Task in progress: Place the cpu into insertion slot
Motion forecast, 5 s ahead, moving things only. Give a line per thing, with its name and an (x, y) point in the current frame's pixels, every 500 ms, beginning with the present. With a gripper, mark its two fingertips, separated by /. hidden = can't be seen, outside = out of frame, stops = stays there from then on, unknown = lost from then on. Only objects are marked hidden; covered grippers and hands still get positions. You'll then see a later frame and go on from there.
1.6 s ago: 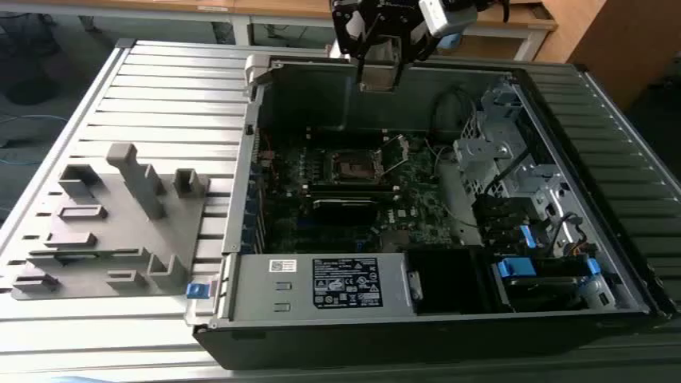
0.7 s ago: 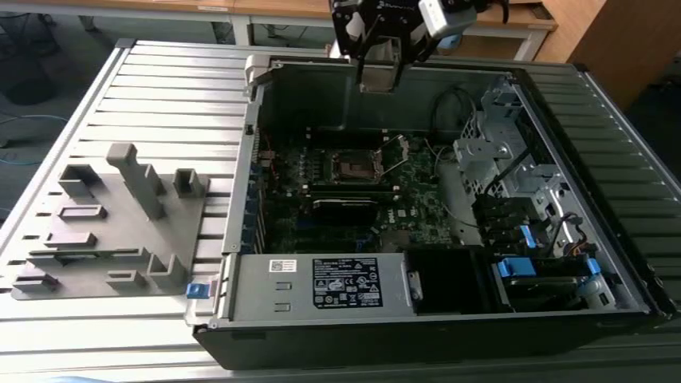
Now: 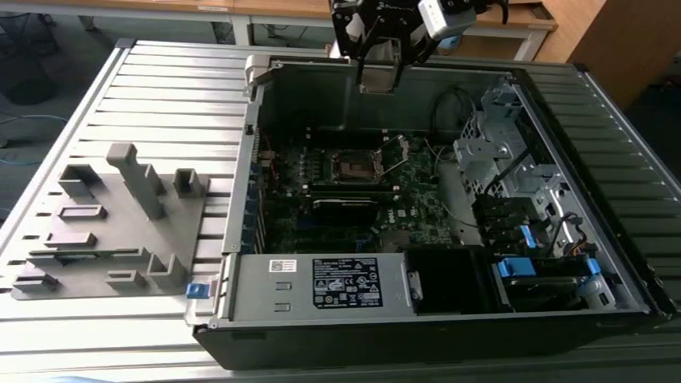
square silver CPU: (377, 80) (377, 80) (377, 81) (377, 82) (377, 82) (377, 82) (377, 82) (376, 83) (373, 87) (370, 91) (369, 95)
gripper: (390, 86)/(360, 85) (390, 86)/(360, 85) (390, 87)/(360, 86) (390, 87)/(360, 86) (390, 87)/(360, 86) (390, 87)/(360, 86) (390, 87)/(360, 86) (389, 88)/(360, 87) (386, 91)/(357, 91) (382, 95)/(353, 95) (382, 98)/(353, 97)

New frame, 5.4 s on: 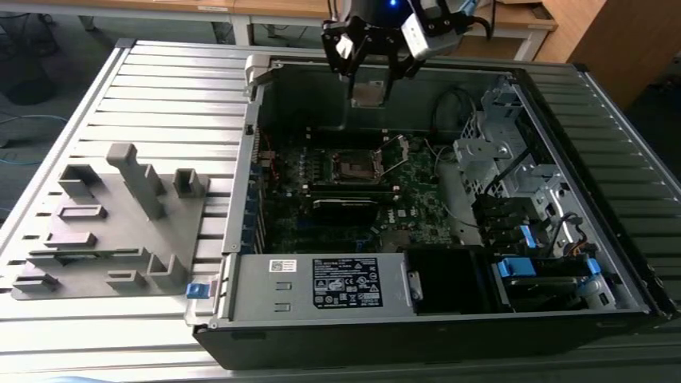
square silver CPU: (368, 96) (368, 100) (368, 103) (367, 105) (367, 107) (366, 110) stops
gripper: (382, 99)/(353, 98) (381, 103)/(353, 103) (381, 108)/(353, 107) (380, 109)/(353, 109) (380, 109)/(353, 109) (380, 112)/(352, 111) stops

